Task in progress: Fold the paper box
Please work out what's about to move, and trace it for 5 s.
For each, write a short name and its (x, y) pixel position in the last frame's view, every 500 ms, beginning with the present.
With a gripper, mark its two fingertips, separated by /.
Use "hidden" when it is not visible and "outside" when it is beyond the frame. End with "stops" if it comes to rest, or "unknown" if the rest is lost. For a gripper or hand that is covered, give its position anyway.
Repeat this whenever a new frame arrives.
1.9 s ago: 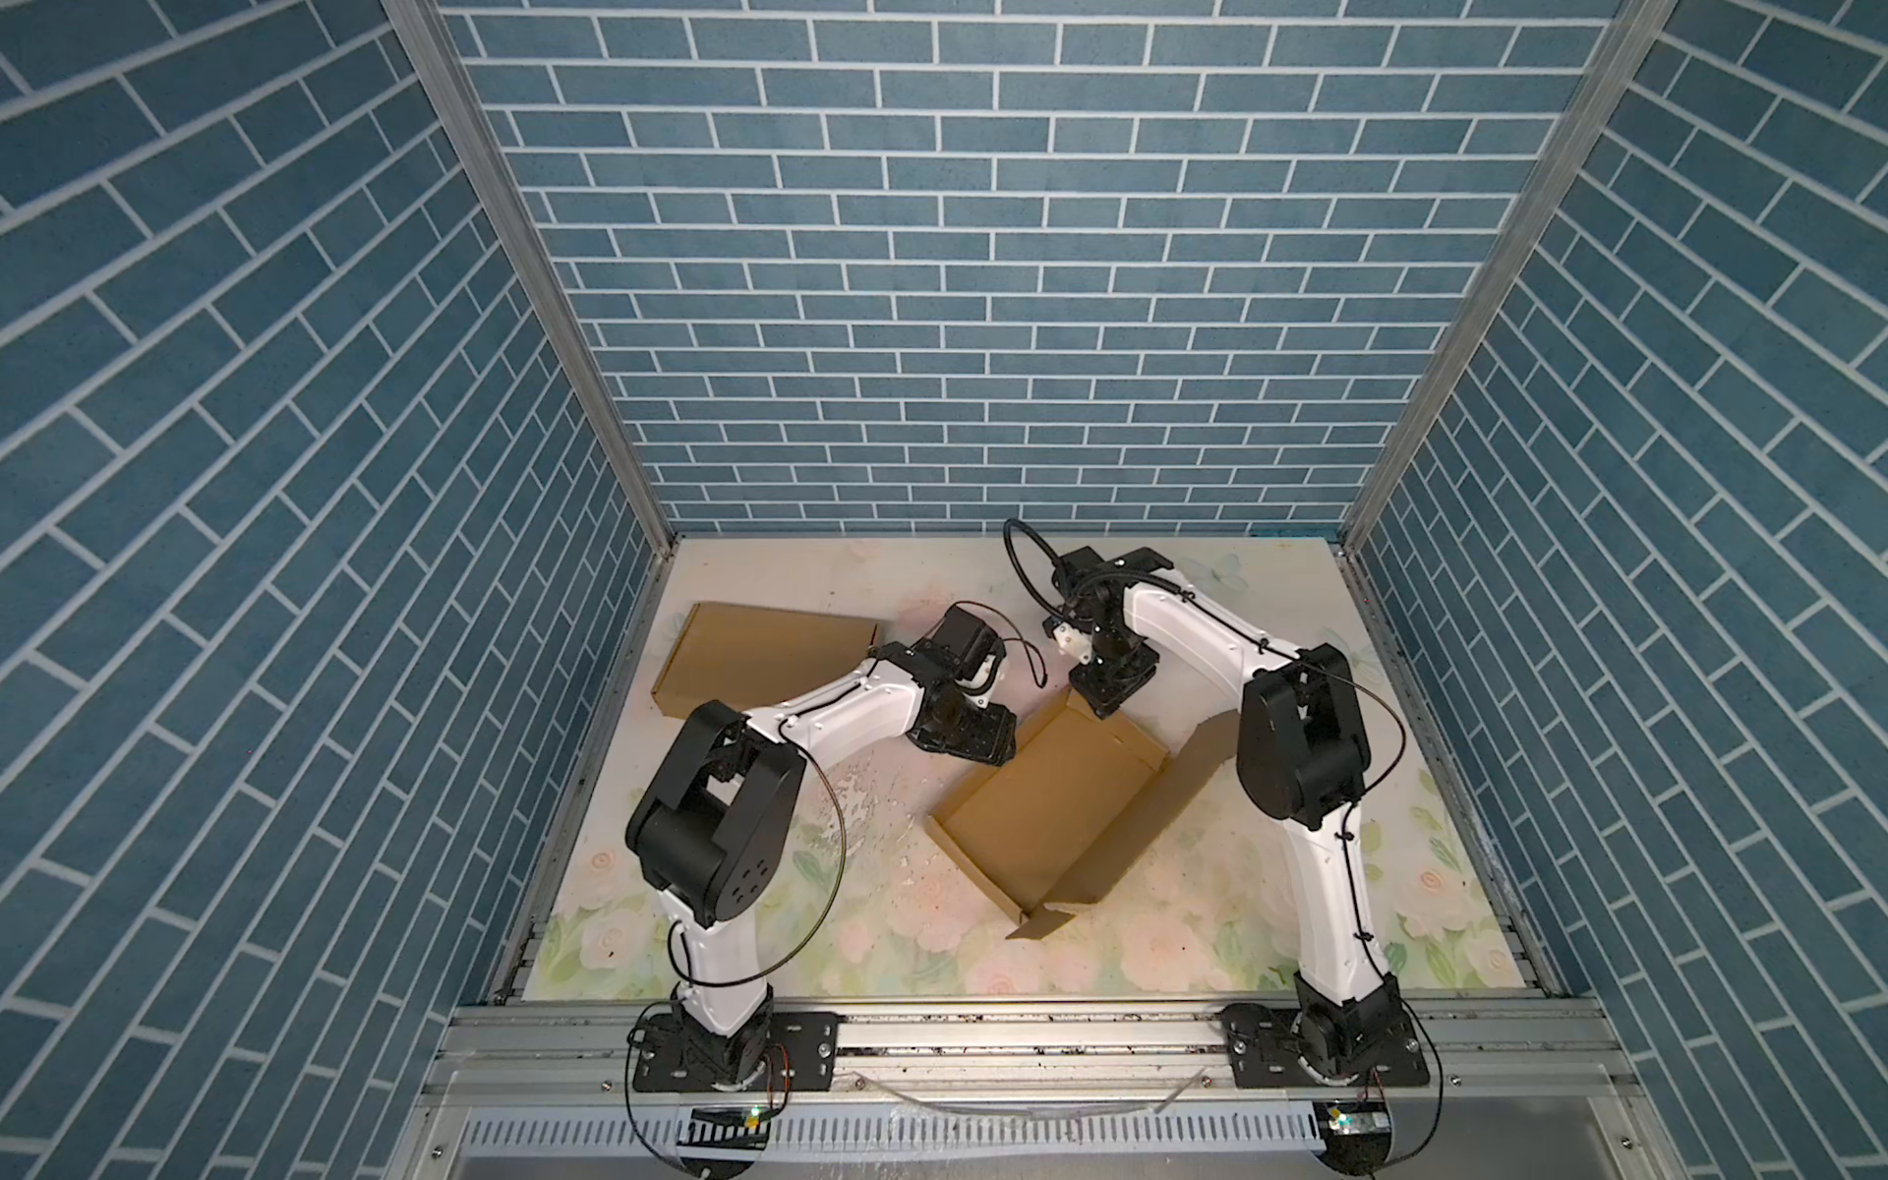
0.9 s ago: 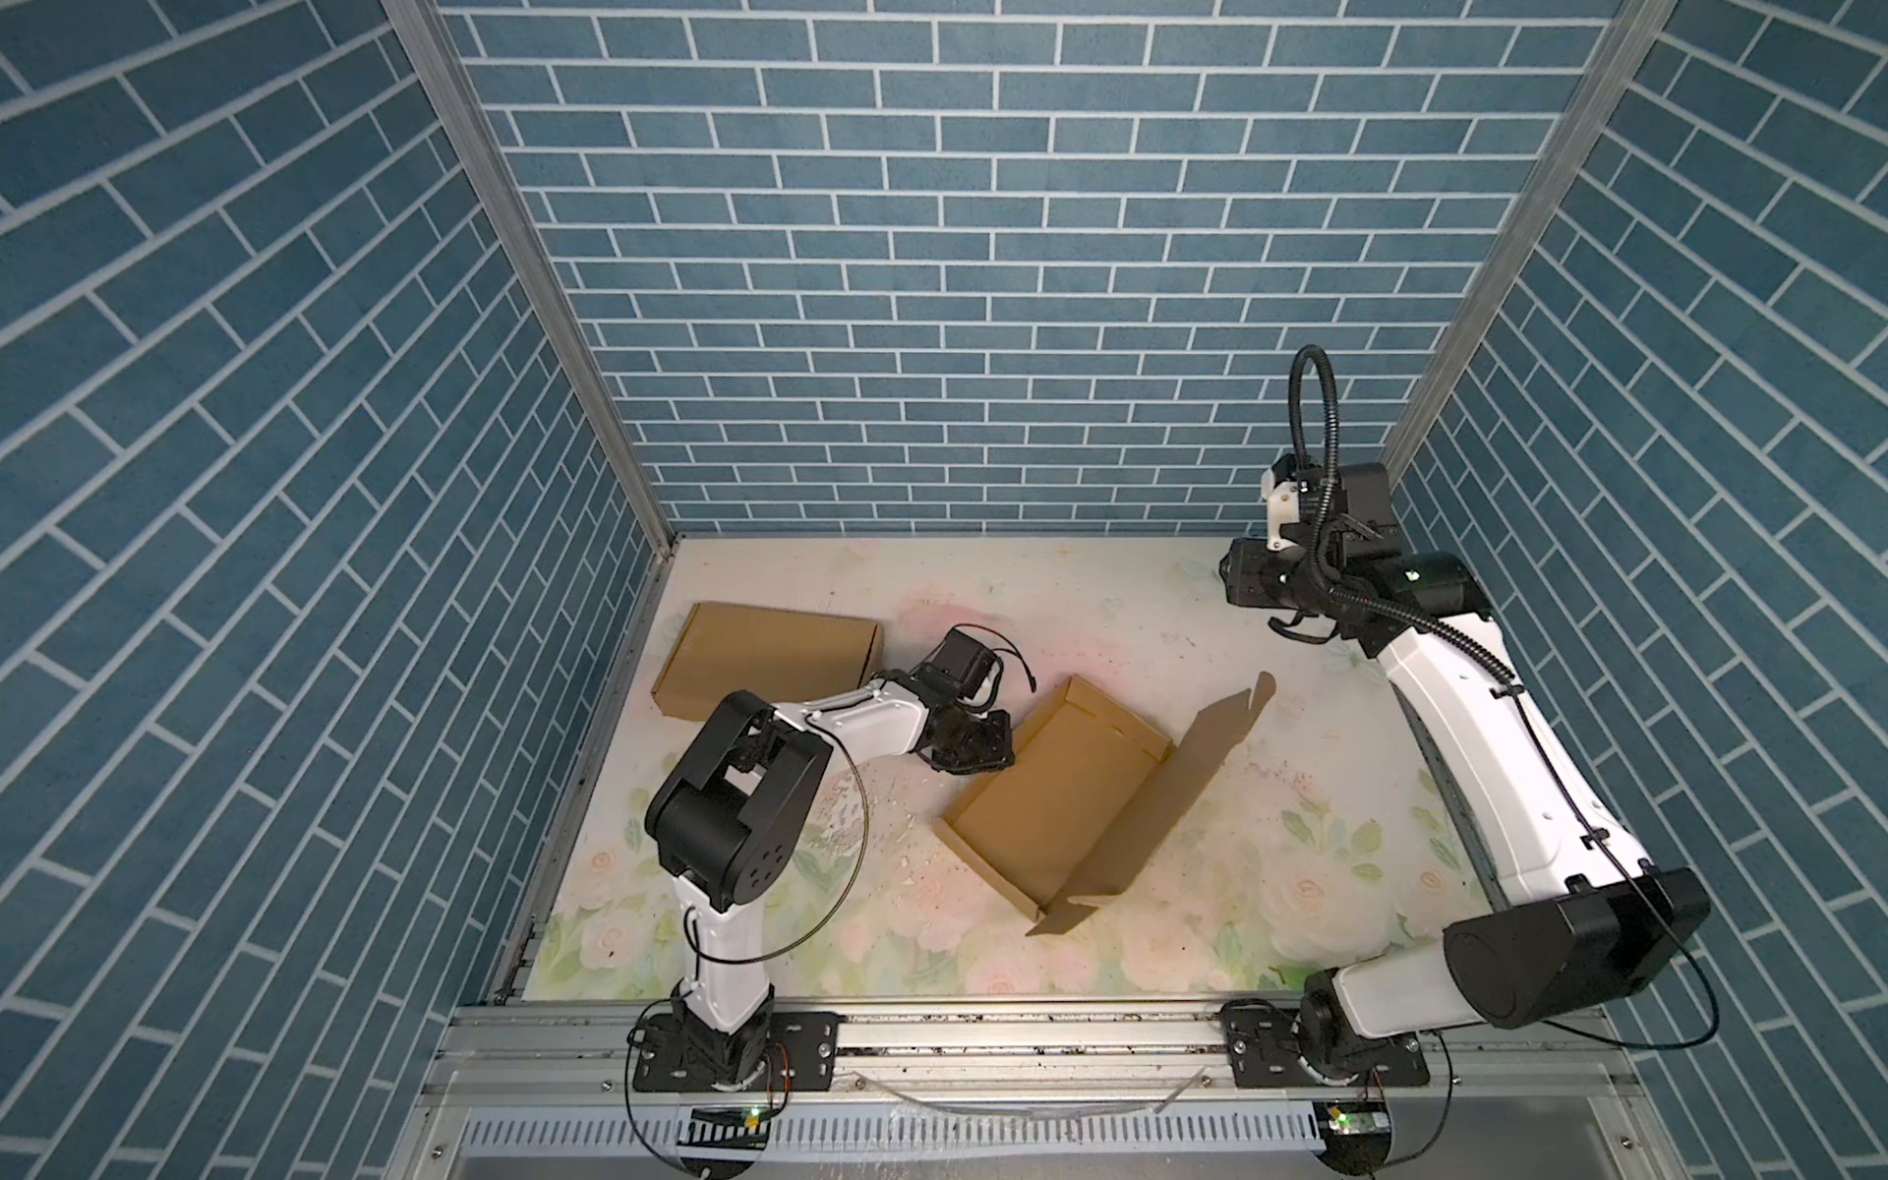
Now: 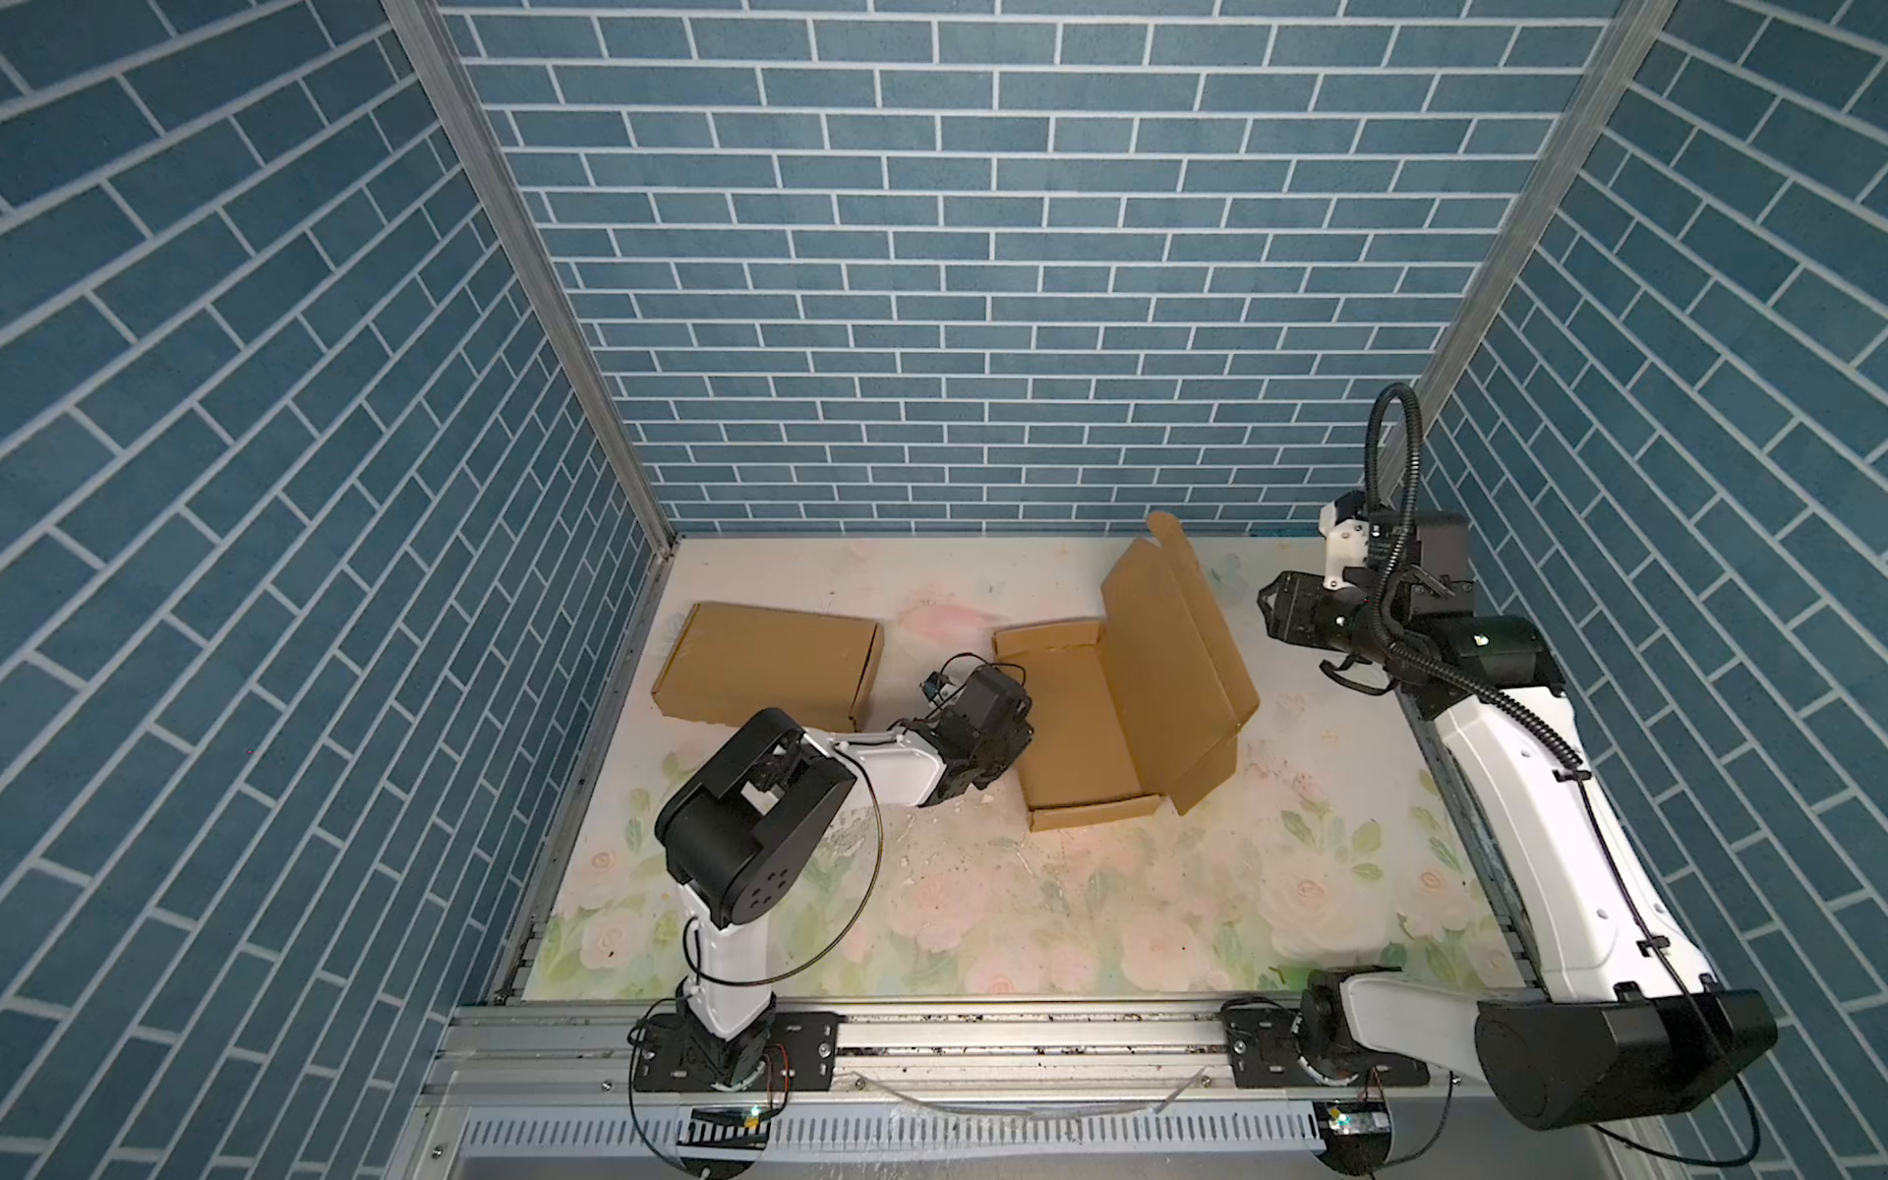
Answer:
robot's left gripper: (1010, 739)/(1021, 727) (1002, 729)/(1029, 704) (928, 666)/(1002, 658) (873, 654)/(946, 660) (883, 666)/(951, 676) (893, 671)/(955, 682) (891, 675)/(953, 686) (892, 663)/(952, 670) (926, 656)/(981, 662) (941, 667)/(991, 669) (953, 688)/(1001, 685)
robot's right gripper: (1264, 595)/(1308, 603) (1253, 611)/(1301, 623) (1243, 644)/(1295, 658) (1210, 606)/(1265, 608) (1182, 610)/(1217, 603) (1156, 611)/(1171, 599) (1097, 616)/(1102, 601) (1105, 580)/(1130, 544) (1140, 616)/(1182, 614) (1149, 776)/(1203, 794) (1129, 785)/(1179, 810)

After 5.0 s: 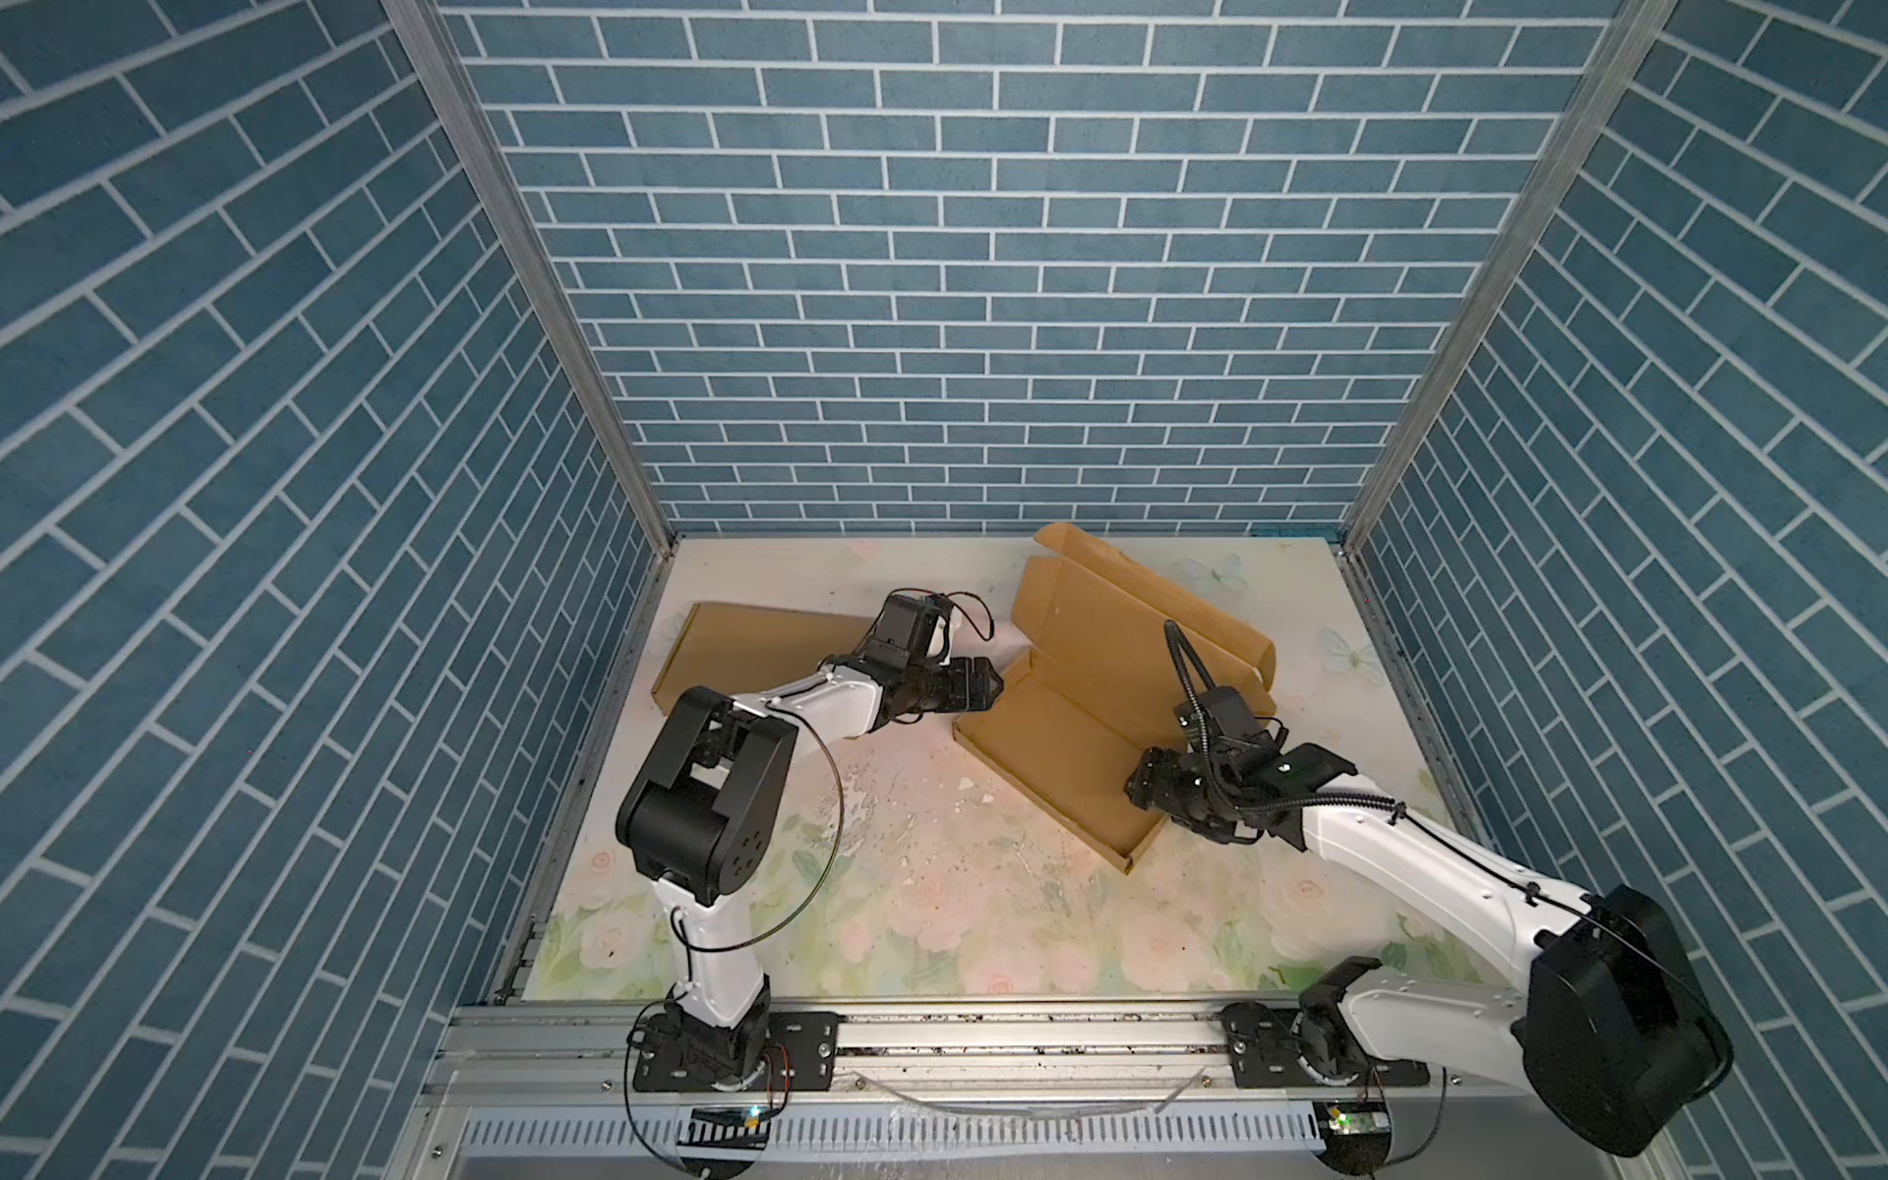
brown cardboard box with hinged lid: (1118, 693) (1100, 676) (1087, 671) (1073, 667) (1071, 667) (1071, 667) (1065, 669) (1059, 667) (1050, 653) (1042, 642) (1043, 665)
robot's left gripper: (953, 688)/(1001, 685) (959, 727)/(1004, 723) (952, 752)/(1001, 751) (909, 668)/(959, 675) (899, 579)/(938, 591) (929, 583)/(957, 595) (953, 595)/(964, 600) (954, 599)/(955, 599) (935, 582)/(936, 582) (934, 594)/(936, 595) (940, 629)/(941, 629)
robot's right gripper: (1129, 785)/(1179, 810) (1120, 758)/(1168, 777) (1122, 736)/(1170, 743) (1168, 684)/(1217, 676) (1206, 604)/(1243, 593) (1193, 613)/(1214, 603) (1192, 619)/(1202, 613) (1185, 614)/(1186, 614) (1165, 582)/(1166, 581) (1157, 588)/(1158, 588) (1156, 615)/(1157, 615)

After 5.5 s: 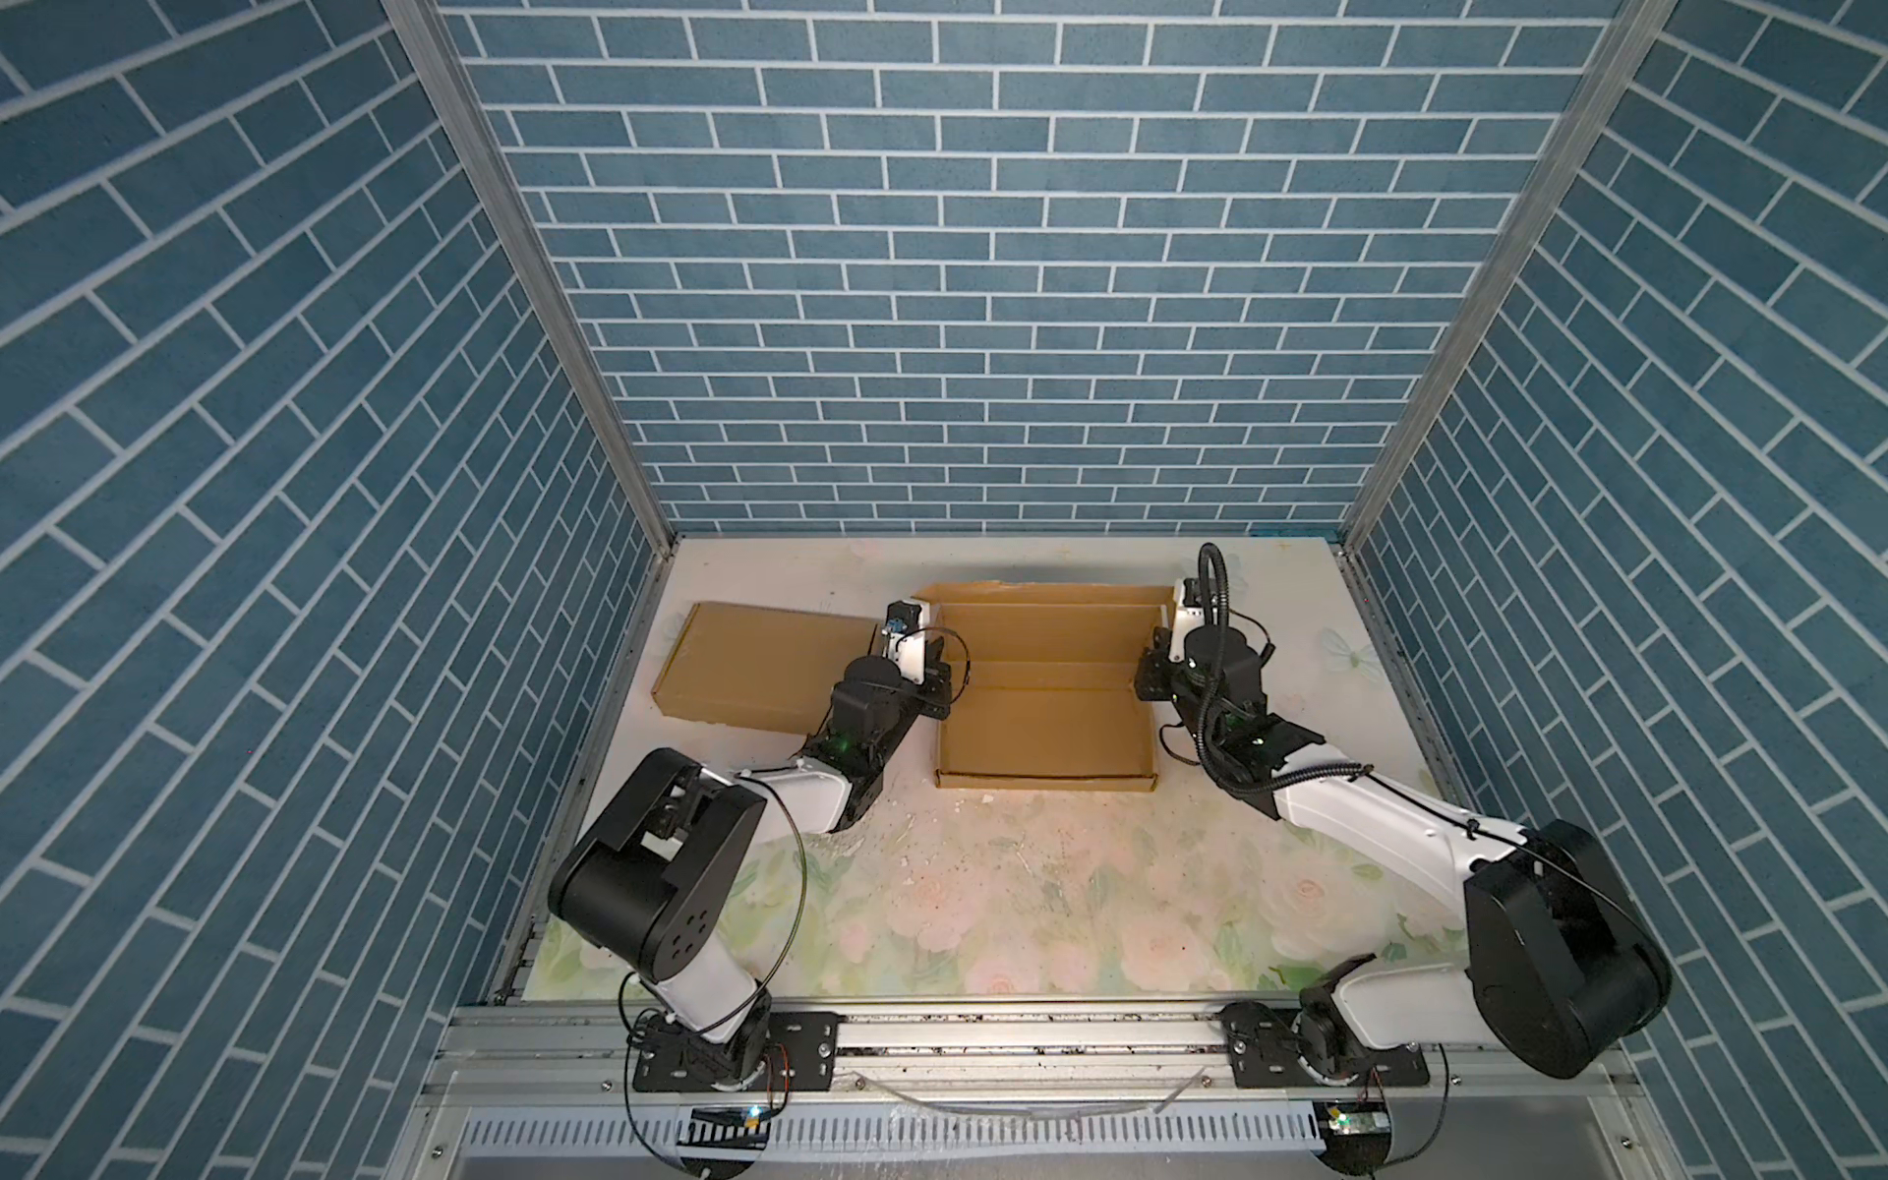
brown cardboard box with hinged lid: (1044, 687) (1049, 693) (1053, 712) (1062, 743) stops
robot's left gripper: (942, 642)/(943, 642) (949, 652)/(951, 652) (949, 679)/(950, 680) (950, 700)/(951, 700) (948, 706)/(950, 707) (951, 709)/(952, 710) (951, 711)/(952, 712) (929, 728)/(949, 737) (869, 675)/(899, 679) (978, 673)/(1003, 687) (1004, 730)/(1024, 741)
robot's right gripper: (1155, 632)/(1157, 632) (1155, 646)/(1156, 646) (1159, 674)/(1162, 675) (1156, 728)/(1192, 718) (1145, 749)/(1185, 716) (1087, 721)/(1113, 681) (1077, 712)/(1082, 698) (1080, 744)/(1081, 738) (1073, 783)/(1077, 764) (1059, 813)/(1076, 772) (1085, 770)/(1118, 742)

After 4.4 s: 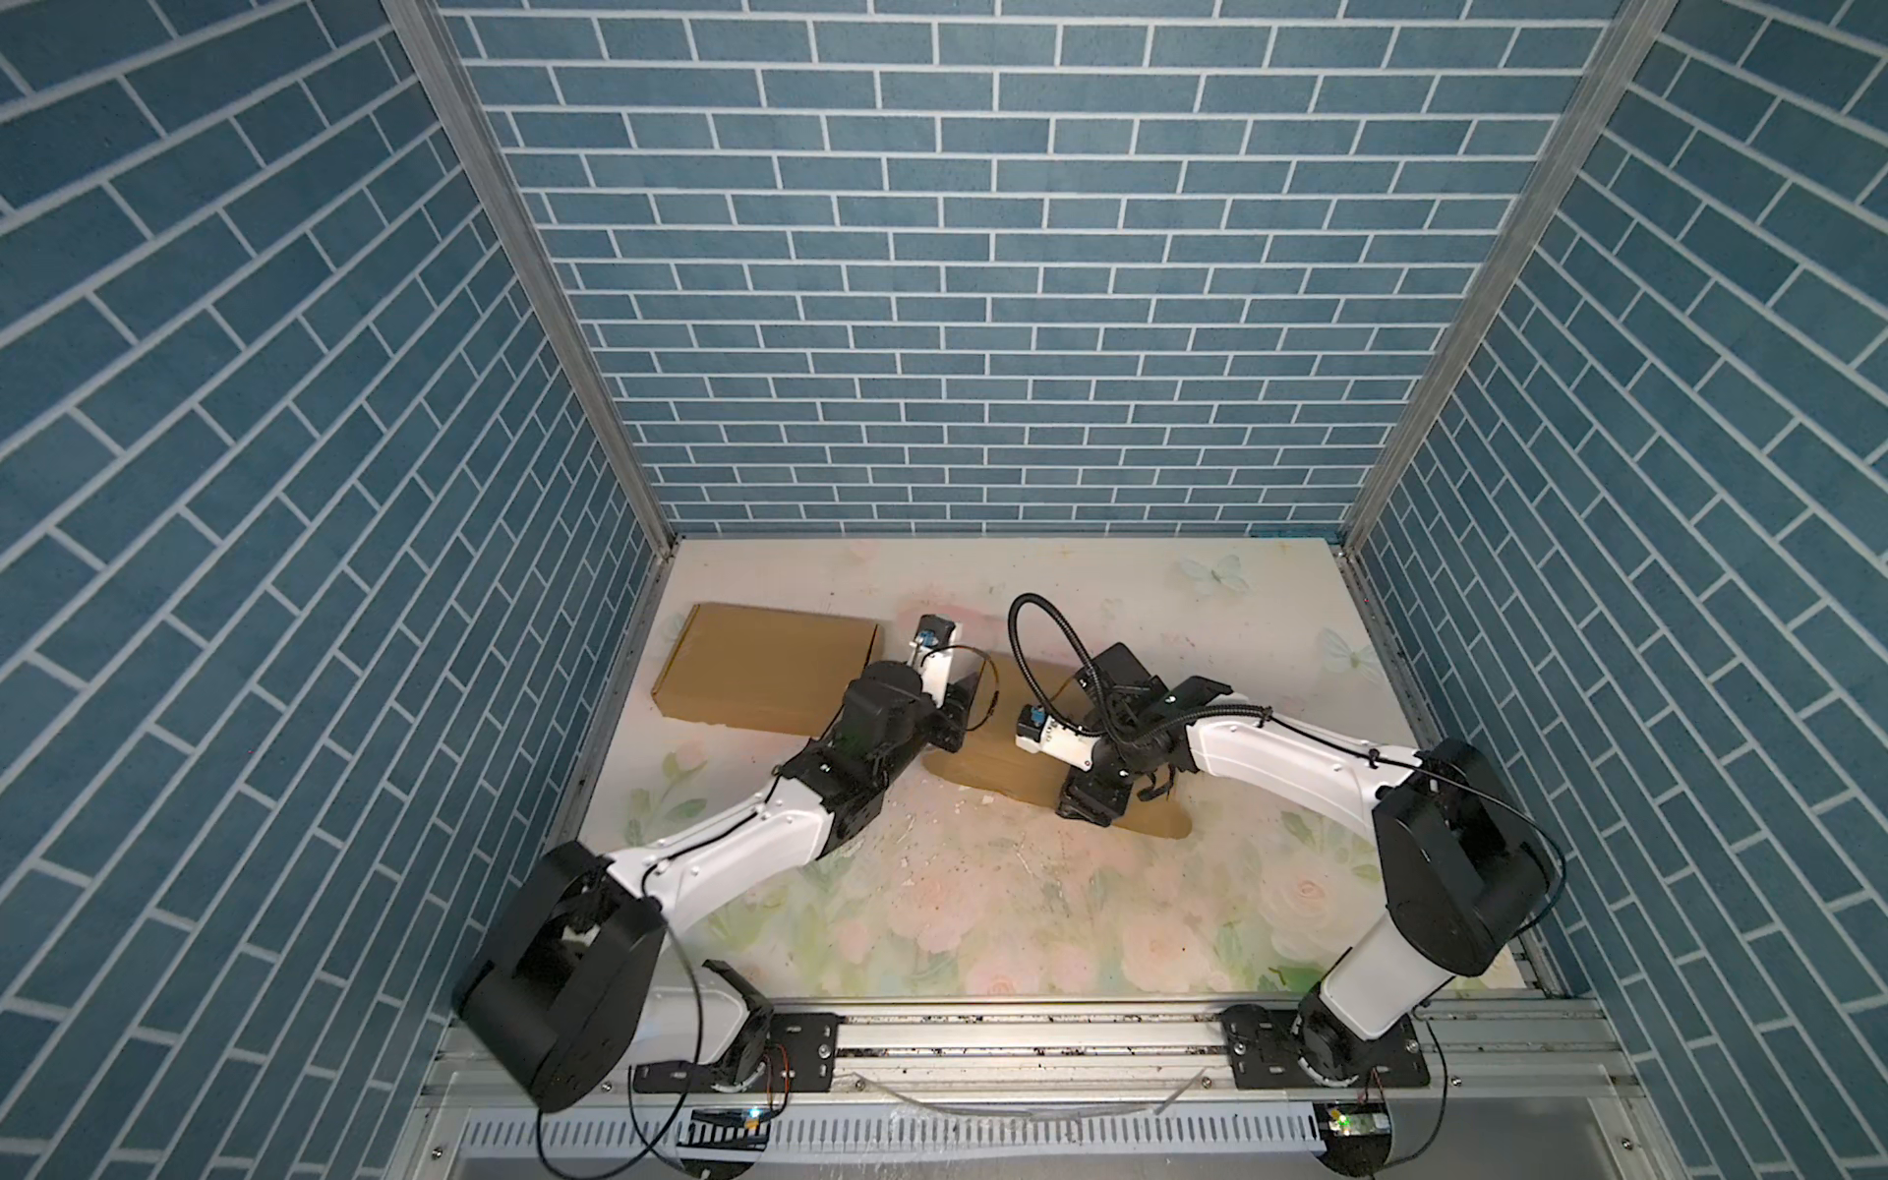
robot's left gripper: (947, 664)/(976, 676) (1003, 732)/(1023, 743) (977, 680)/(1004, 691) (956, 695)/(995, 699) (960, 697)/(973, 695) (954, 694)/(963, 692) (942, 699)/(963, 691) (935, 677)/(975, 683) (1021, 745)/(1041, 807) (1016, 737)/(1022, 798) (1015, 718)/(1020, 774)
robot's right gripper: (1061, 811)/(1077, 770) (1068, 790)/(1096, 757) (1187, 718)/(1217, 719) (1179, 738)/(1219, 764) (1160, 745)/(1198, 780) (1140, 747)/(1172, 788) (1119, 739)/(1139, 771) (1130, 727)/(1140, 759) (1129, 742)/(1137, 776) stops

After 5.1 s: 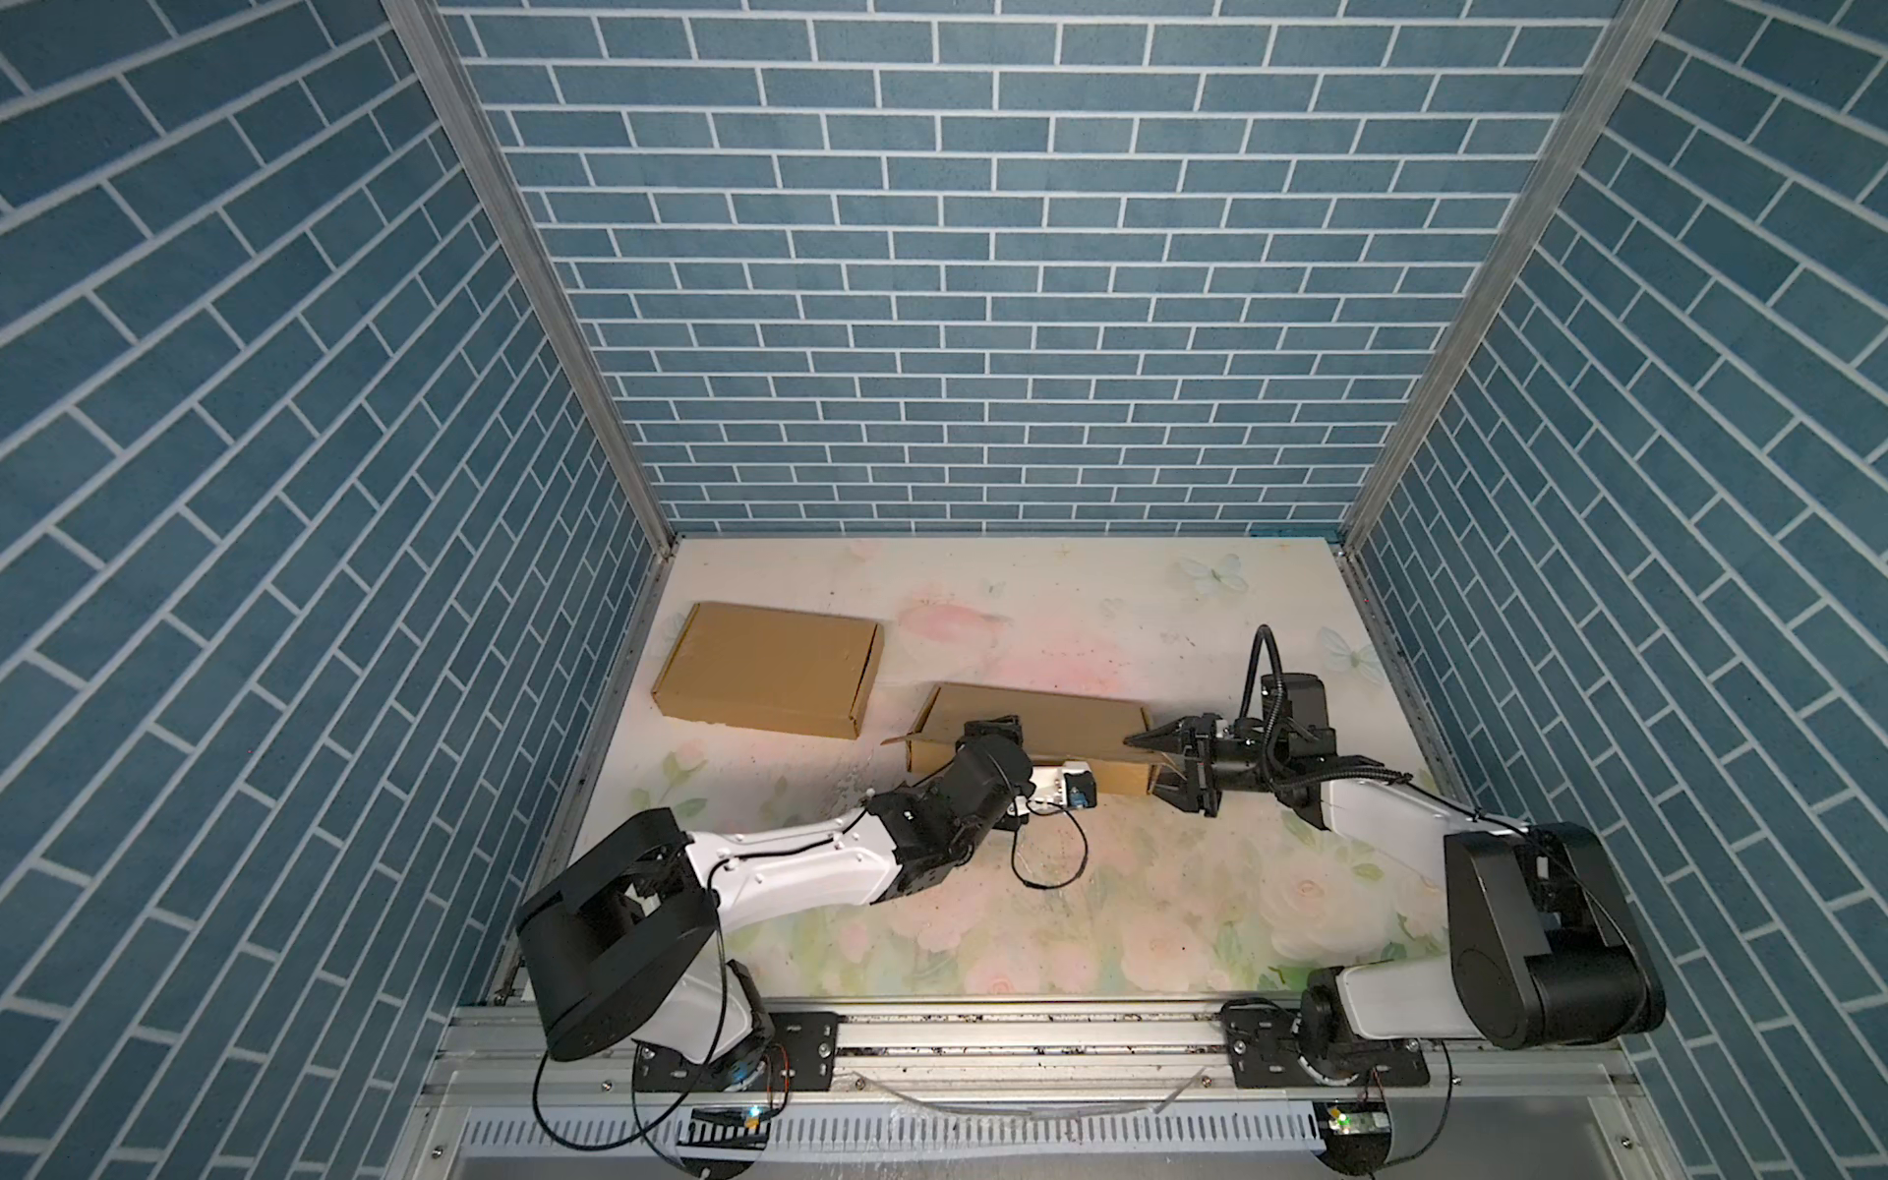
robot's left gripper: (1016, 719)/(1020, 773) (1012, 726)/(1015, 772) (1011, 706)/(1018, 753) (1018, 754)/(1028, 815) (1026, 757)/(1043, 818) (1016, 789)/(1036, 847) (956, 711)/(994, 747) (886, 732)/(931, 731) (909, 742)/(929, 736) stops
robot's right gripper: (1125, 743)/(1129, 778) (1142, 722)/(1147, 778) (1194, 707)/(1220, 737) (1184, 721)/(1221, 743) (1157, 725)/(1197, 747) (1123, 749)/(1169, 760) (1110, 750)/(1159, 761) (1103, 715)/(1144, 742) (1100, 735)/(1139, 768) (1095, 748)/(1128, 783) (1078, 746)/(1092, 773)

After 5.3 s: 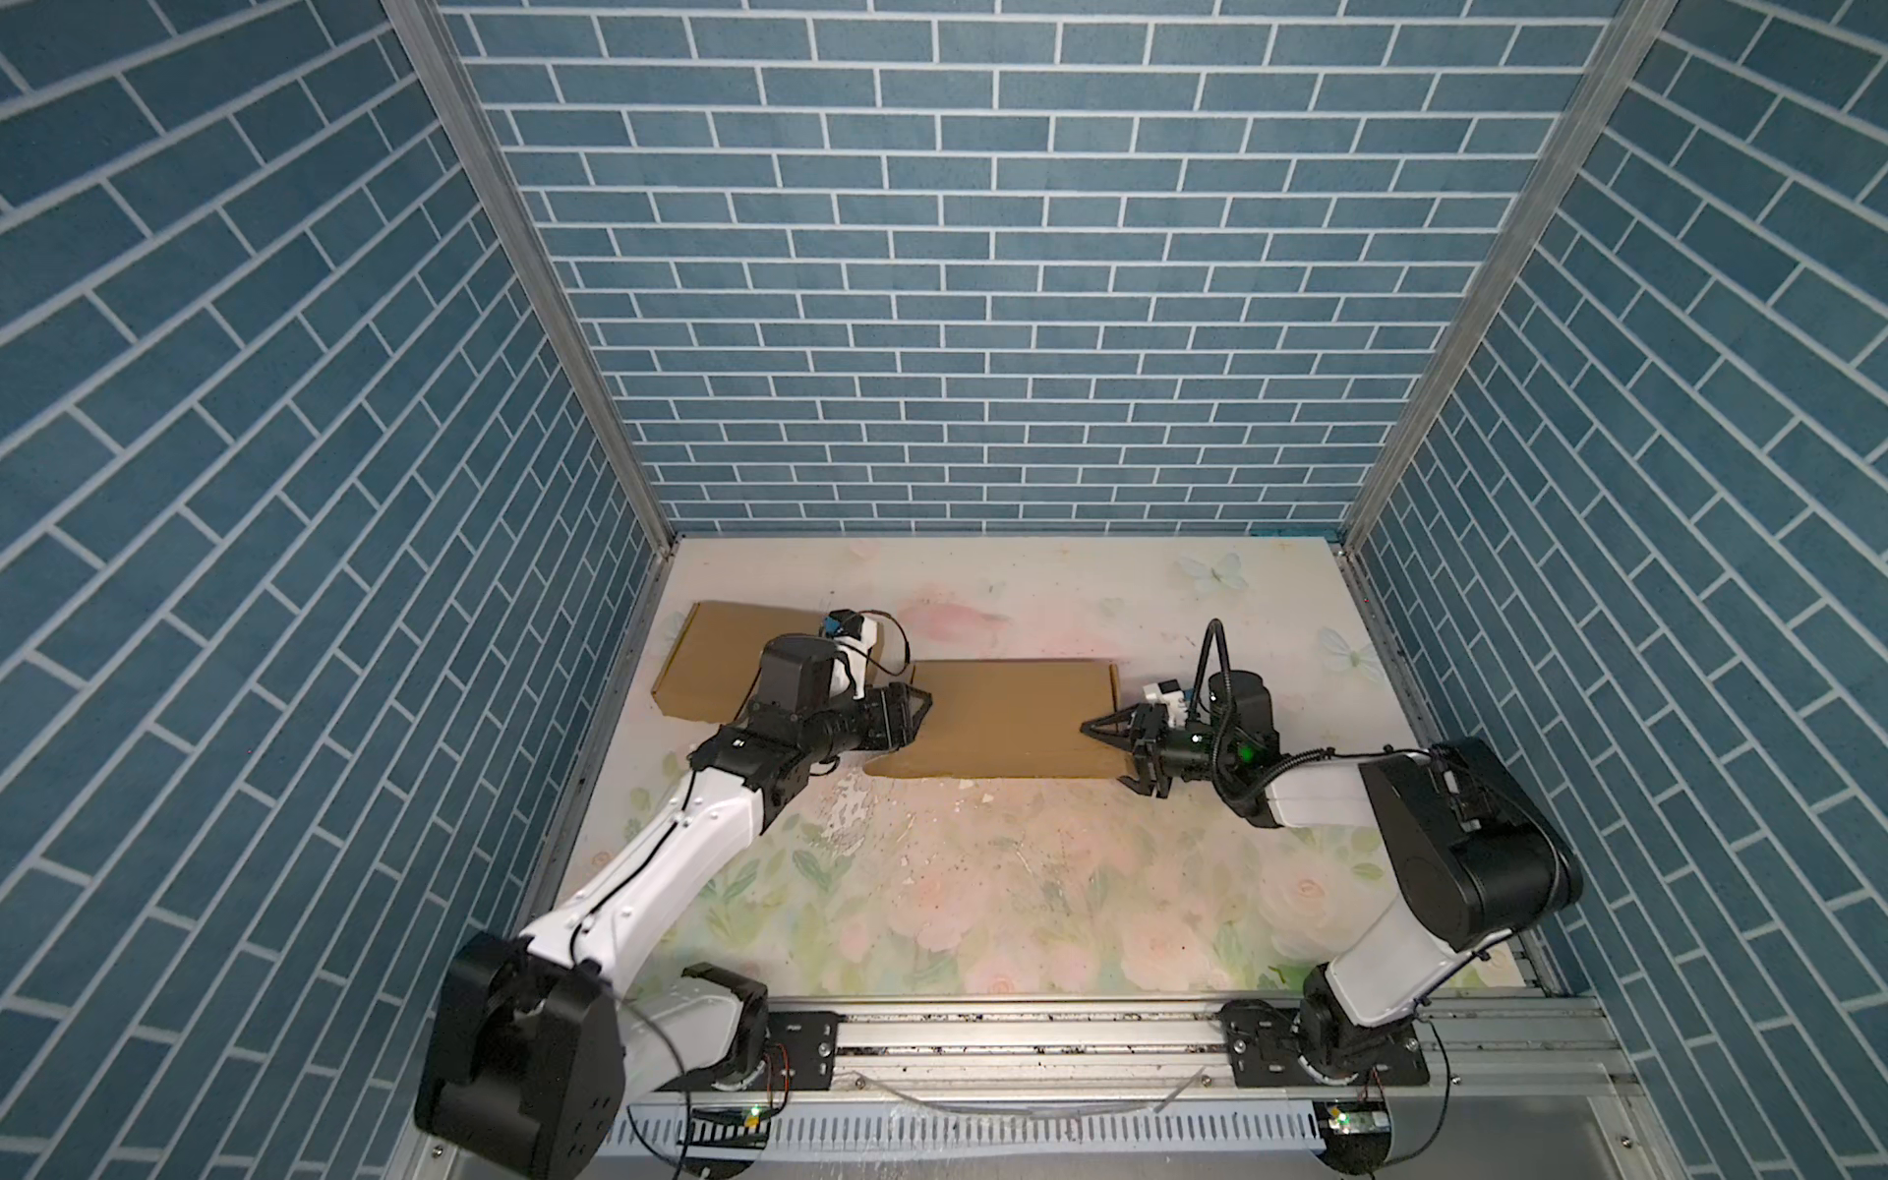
brown cardboard box with hinged lid: (1006, 720) (1009, 729) (1009, 747) (1009, 749) (1003, 739) (1016, 745) stops
robot's left gripper: (889, 702)/(931, 701) (999, 743)/(1026, 809) (1003, 738)/(1011, 800) (1004, 739)/(1006, 780) (990, 738)/(993, 772) (1001, 734)/(1007, 771) (1015, 755)/(1020, 788) (1019, 744)/(1023, 776) (1019, 732)/(1023, 763) stops
robot's right gripper: (1084, 728)/(1091, 756) (1094, 736)/(1100, 767) (1098, 743)/(1102, 777) (1099, 744)/(1103, 784) (1131, 728)/(1135, 783) (1184, 704)/(1213, 727) (1165, 735)/(1202, 742) (1132, 733)/(1167, 736) (1142, 728)/(1179, 726) (1157, 716)/(1184, 707) (1154, 700)/(1162, 697)

